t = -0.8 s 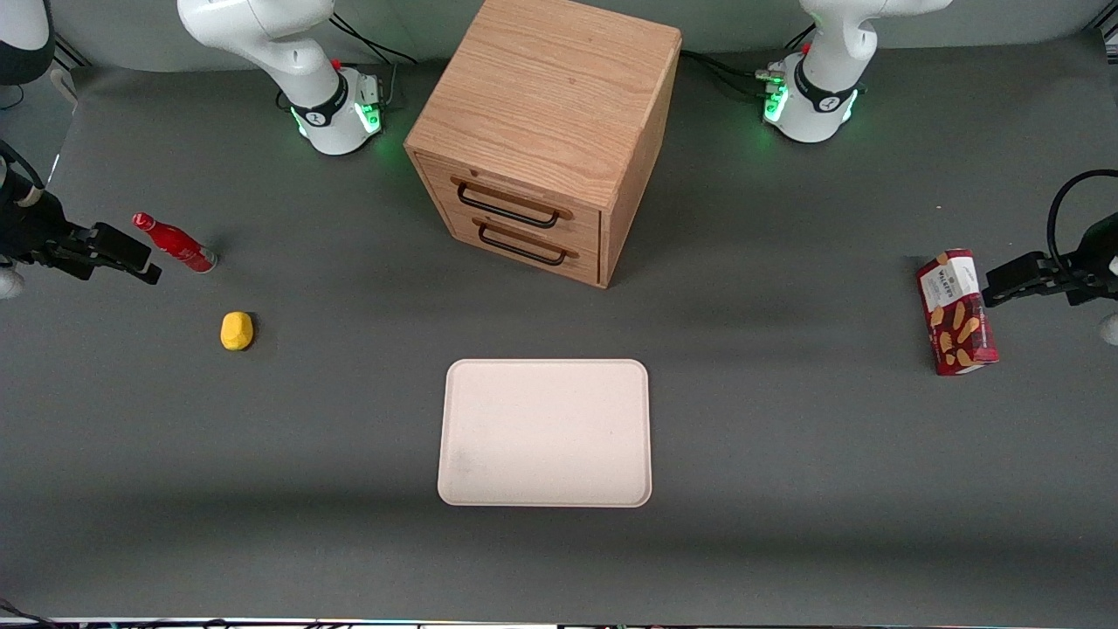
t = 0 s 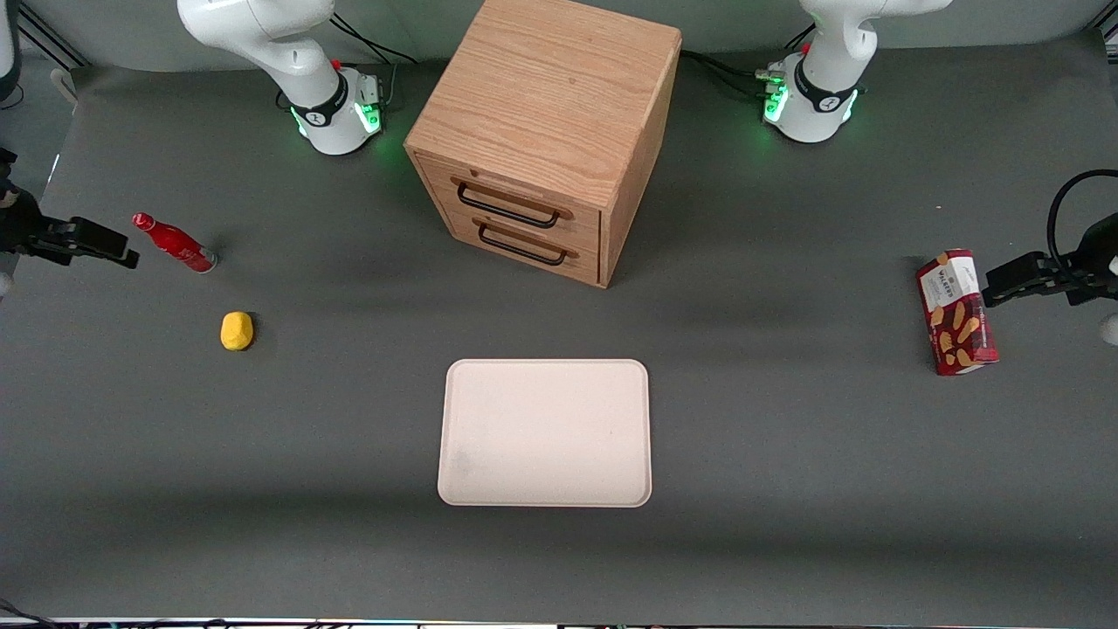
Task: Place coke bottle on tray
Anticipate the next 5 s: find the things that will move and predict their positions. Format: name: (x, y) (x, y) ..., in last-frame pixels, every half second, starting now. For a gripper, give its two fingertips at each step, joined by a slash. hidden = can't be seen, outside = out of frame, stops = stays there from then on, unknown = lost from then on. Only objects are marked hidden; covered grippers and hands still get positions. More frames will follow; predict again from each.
red coke bottle: (178, 243) (178, 243) (178, 243) (178, 243) (178, 243) (169, 251) (160, 259) (152, 269) (149, 301) (163, 336) (289, 390)
gripper: (72, 258)/(132, 261) (45, 219)/(100, 219) (102, 220)/(150, 218) (131, 224)/(175, 220) (138, 226)/(172, 221) (148, 228)/(163, 226) (139, 236)/(155, 234) (113, 245)/(131, 241) (67, 260)/(91, 254) (112, 317)/(137, 310) (259, 373)/(283, 365)

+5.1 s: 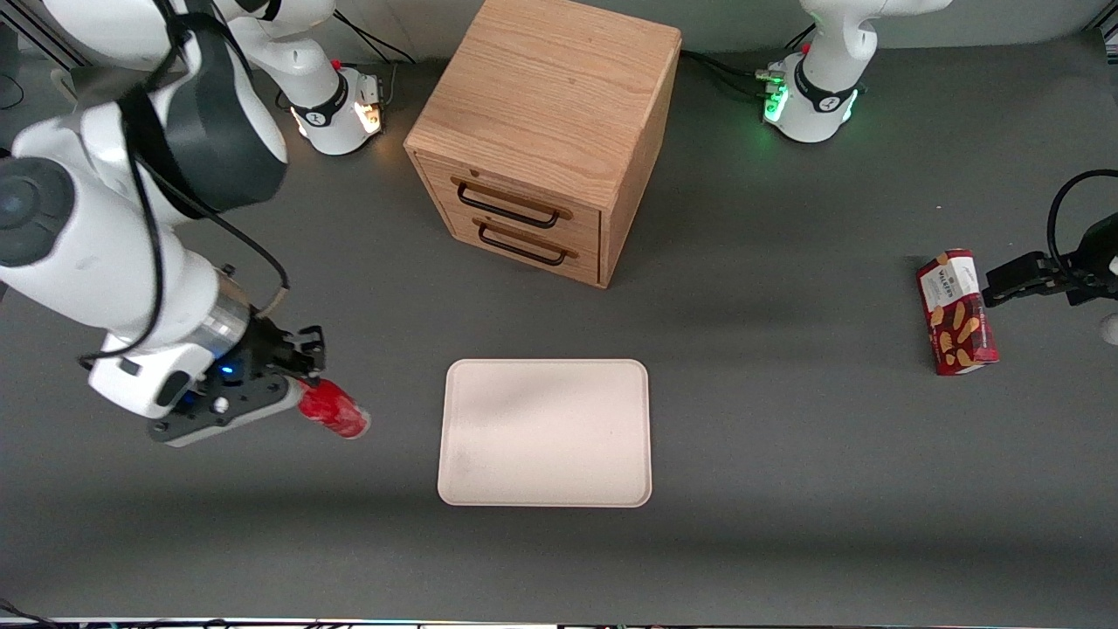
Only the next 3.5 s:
red coke bottle: (325, 404) (413, 441) (440, 468) (449, 477) stops
gripper: (290, 388)/(314, 380) (381, 426)/(401, 418) (419, 456)/(438, 450) (427, 461)/(446, 455) (409, 469)/(459, 455) (406, 470)/(461, 456) (365, 451)/(425, 441) (211, 366)/(273, 370)

